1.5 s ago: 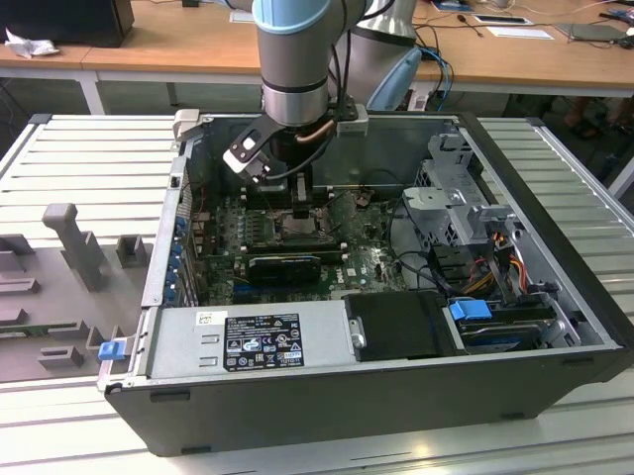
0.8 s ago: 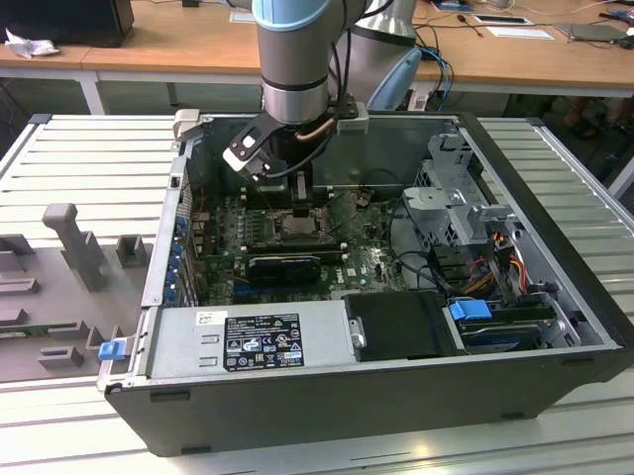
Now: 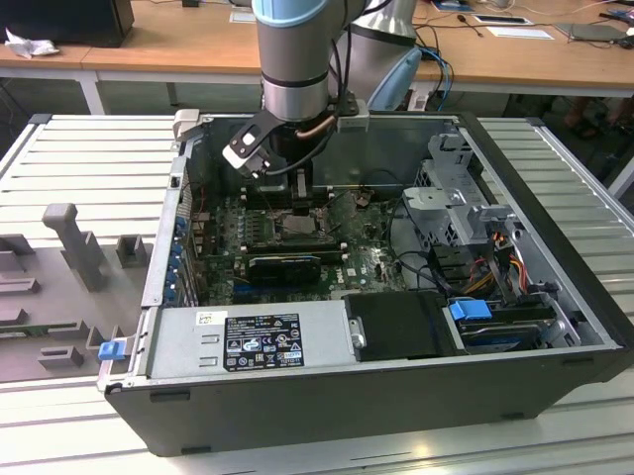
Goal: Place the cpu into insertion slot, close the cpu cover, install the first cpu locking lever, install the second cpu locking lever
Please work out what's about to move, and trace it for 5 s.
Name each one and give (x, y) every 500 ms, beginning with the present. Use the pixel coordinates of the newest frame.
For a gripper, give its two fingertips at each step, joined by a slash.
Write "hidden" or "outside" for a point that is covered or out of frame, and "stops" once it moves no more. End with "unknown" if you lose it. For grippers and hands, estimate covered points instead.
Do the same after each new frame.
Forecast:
gripper: (301, 215)/(301, 215) (302, 214)/(302, 214) (302, 213)/(302, 213) (302, 212)/(302, 212) (302, 209)/(302, 209) (307, 209)/(307, 209) (307, 204)/(307, 203) (310, 201)/(310, 201) (317, 200)/(317, 199) (323, 196)/(323, 196) (329, 194)/(329, 194)

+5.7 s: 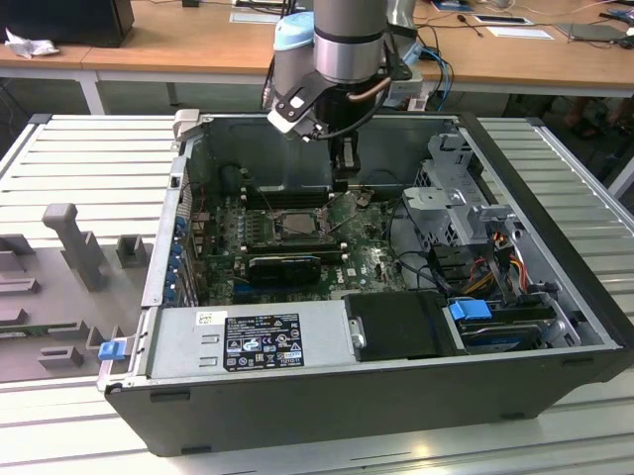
gripper: (339, 192)/(339, 192) (349, 192)/(349, 192) (352, 193)/(352, 193) (353, 193)/(353, 193) (360, 194)/(360, 194) (367, 198)/(367, 198) (368, 204)/(368, 204) (364, 206)/(364, 205) (358, 206)/(358, 205) (354, 206)/(354, 206) (352, 206)/(352, 206)

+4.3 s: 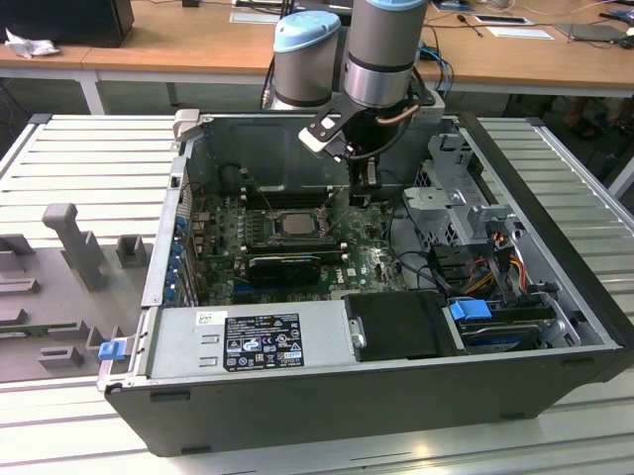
metal CPU socket cover: (335, 211) (332, 210) (330, 210) (327, 209) (324, 209) (310, 217) (300, 224) stops
gripper: (355, 206)/(355, 206) (353, 206)/(353, 206) (351, 206)/(351, 206) (348, 206)/(348, 206) (340, 206)/(340, 206) (330, 206)/(330, 206) (324, 210)/(323, 210) (319, 213)/(319, 213) (308, 214)/(308, 213) (304, 214)/(304, 214) (303, 214)/(303, 214)

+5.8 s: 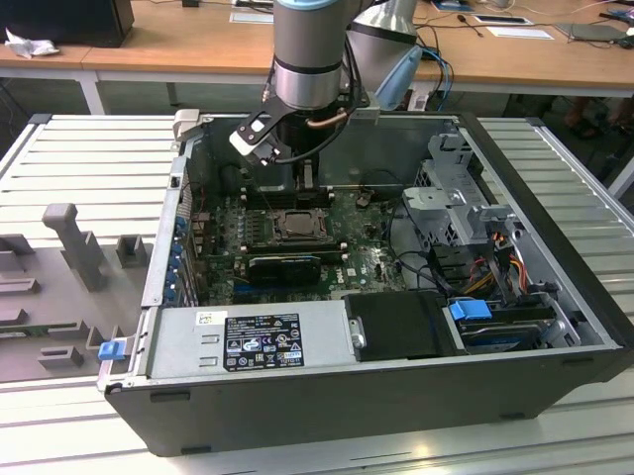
gripper: (303, 208)/(303, 208) (303, 206)/(303, 206) (304, 202)/(304, 201) (304, 198)/(304, 198) (304, 192)/(304, 192) stops

